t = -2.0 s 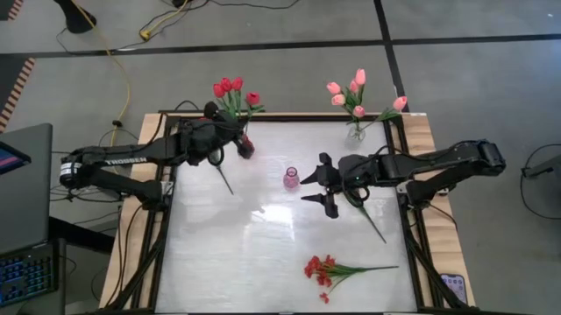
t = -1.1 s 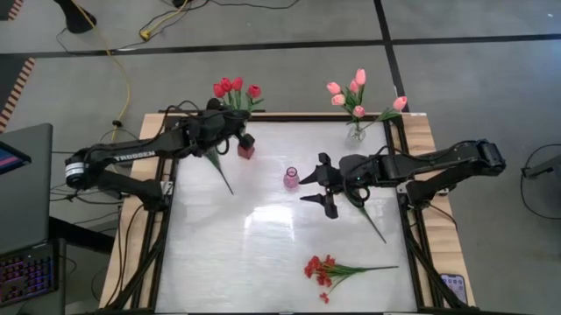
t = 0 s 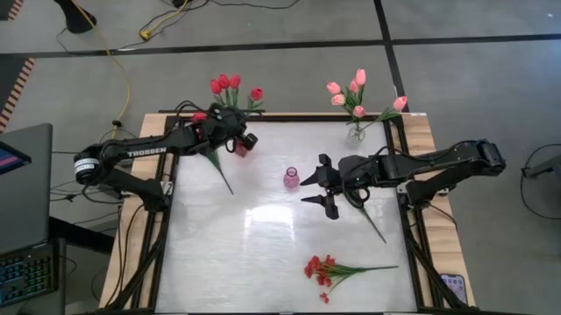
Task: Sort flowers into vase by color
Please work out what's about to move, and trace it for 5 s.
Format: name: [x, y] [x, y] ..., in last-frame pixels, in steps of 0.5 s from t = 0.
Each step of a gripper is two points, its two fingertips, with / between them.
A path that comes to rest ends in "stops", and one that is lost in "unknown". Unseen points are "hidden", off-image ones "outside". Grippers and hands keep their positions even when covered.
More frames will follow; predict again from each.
bunch of small red flowers: [353, 195] [353, 195] [353, 195] [353, 195] [353, 195] [353, 195] [353, 195] [353, 195] [348, 196] [328, 188] [298, 156]
robot's left gripper: [247, 118]/[248, 118] [240, 115]/[240, 115] [239, 120]/[240, 120] [238, 119]/[246, 125] [246, 131]/[252, 141] [258, 183]/[258, 197] [258, 218]/[257, 232] [264, 202]/[261, 214] [264, 201]/[261, 213] [264, 201]/[261, 214] [264, 195]/[262, 207]
robot's right gripper: [302, 200]/[301, 185] [302, 200]/[301, 185] [302, 200]/[301, 185] [302, 200]/[301, 185] [302, 200]/[301, 185] [322, 216]/[323, 203] [359, 213]/[368, 203] [360, 214]/[369, 205] [359, 214]/[365, 209] [344, 210]/[344, 209] [299, 170]/[300, 168]

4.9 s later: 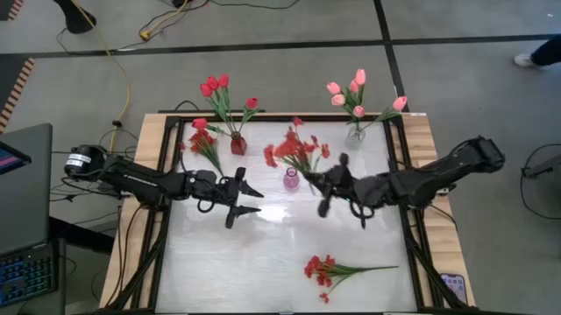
bunch of small red flowers: [298, 157] [296, 148] [295, 139] [292, 135] [288, 140] [285, 146] stops
robot's left gripper: [264, 198]/[262, 210] [259, 194]/[259, 205] [257, 198]/[256, 209] [257, 196]/[258, 207] [258, 196]/[258, 207] [257, 196]/[258, 207] [258, 196]/[258, 206] [258, 199]/[258, 209] [255, 201]/[255, 212] [228, 188]/[231, 198] [214, 178]/[223, 183]
robot's right gripper: [309, 178]/[310, 176] [283, 155]/[283, 154] [292, 151]/[292, 150] [292, 151]/[292, 150] [288, 156]/[289, 155] [286, 160]/[288, 157] [289, 164]/[293, 156] [301, 189]/[304, 174] [327, 233]/[323, 215] [349, 264]/[345, 246] [352, 265]/[351, 247]

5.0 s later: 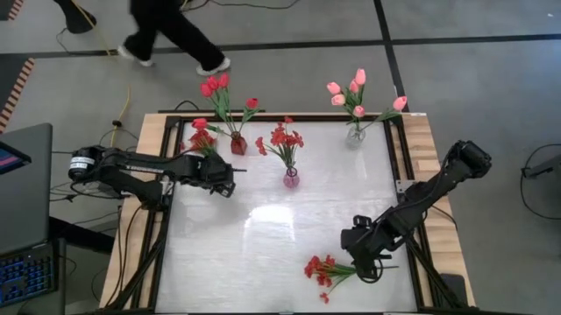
bunch of small red flowers: [209, 154] [209, 154] [209, 154] [209, 154] [213, 156] [223, 161] [233, 167] [245, 177] [272, 191] [300, 182] [312, 172]
robot's left gripper: [214, 178]/[223, 183] [212, 168]/[222, 167] [212, 169]/[221, 167] [210, 170]/[217, 169] [210, 173]/[211, 173] [218, 177]/[218, 177] [233, 189]/[233, 189] [236, 201]/[236, 202] [259, 209]/[259, 210] [299, 187]/[299, 187] [308, 178]/[308, 178]
robot's right gripper: [352, 265]/[351, 247] [359, 267]/[355, 248] [361, 268]/[356, 249] [357, 266]/[353, 247] [354, 263]/[352, 245] [359, 269]/[358, 250] [358, 269]/[358, 250] [353, 263]/[353, 245] [348, 257]/[349, 239] [342, 253]/[343, 235] [343, 253]/[343, 235]

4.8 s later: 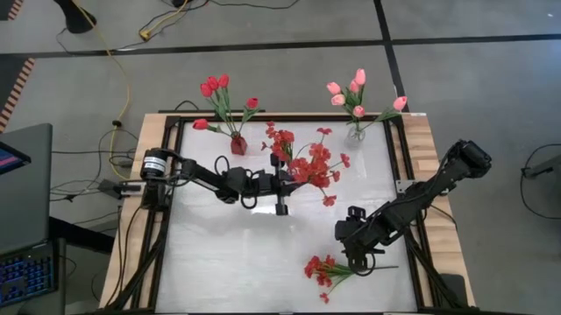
bunch of small red flowers: [309, 174] [315, 168] [321, 161] [318, 158] [316, 154] [314, 152] [313, 157] [312, 161] [309, 164] [306, 168] [302, 171]
robot's left gripper: [307, 182]/[307, 182] [309, 171]/[309, 171] [308, 167]/[308, 167] [308, 165]/[308, 165] [301, 163]/[301, 163] [300, 165]/[300, 165] [300, 170]/[300, 170] [299, 169]/[301, 173] [300, 174]/[303, 185] [297, 168]/[301, 179] [292, 171]/[296, 183]

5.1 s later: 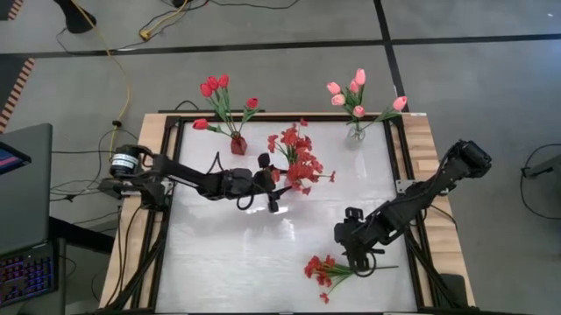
bunch of small red flowers: [339, 273] [339, 273] [339, 273] [337, 270] [335, 266] [339, 237] [348, 189] [346, 150] [330, 146] [317, 144] [309, 146]
robot's left gripper: [293, 173]/[296, 184] [281, 179]/[282, 191] [273, 200]/[273, 212] [269, 207]/[268, 219] [268, 209]/[267, 221] [267, 210]/[266, 222] [269, 199]/[269, 211] [266, 191]/[268, 202] stops
robot's right gripper: [342, 255]/[341, 237] [352, 260]/[350, 241] [363, 281]/[359, 261] [357, 284]/[356, 265] [349, 279]/[349, 265] [333, 243]/[333, 242] [335, 205]/[336, 204] [335, 163]/[335, 162] [318, 153]/[318, 153] [308, 154]/[308, 153] [302, 156]/[302, 156]

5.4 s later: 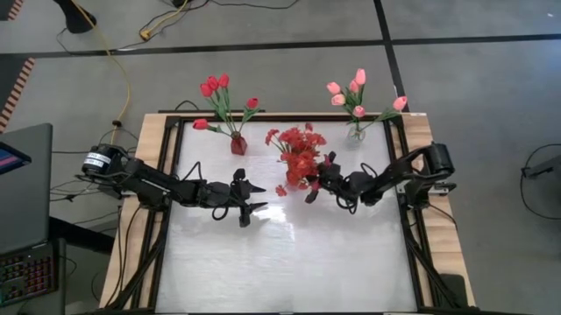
robot's left gripper: [266, 192]/[268, 203] [266, 192]/[267, 203] [265, 192]/[267, 203] [265, 192]/[267, 203] [266, 192]/[267, 203] [267, 194]/[267, 206] [236, 174]/[237, 186] [227, 171]/[228, 181] [223, 171]/[225, 181] [220, 174]/[220, 184] [220, 182]/[219, 192]
robot's right gripper: [297, 163]/[298, 162] [293, 168]/[294, 167] [292, 172]/[295, 167] [293, 183]/[299, 170] [316, 187]/[320, 173] [329, 212]/[330, 200] [328, 206]/[328, 205] [333, 190]/[333, 190] [337, 181]/[337, 181] [339, 169]/[339, 169] [343, 171]/[343, 170]

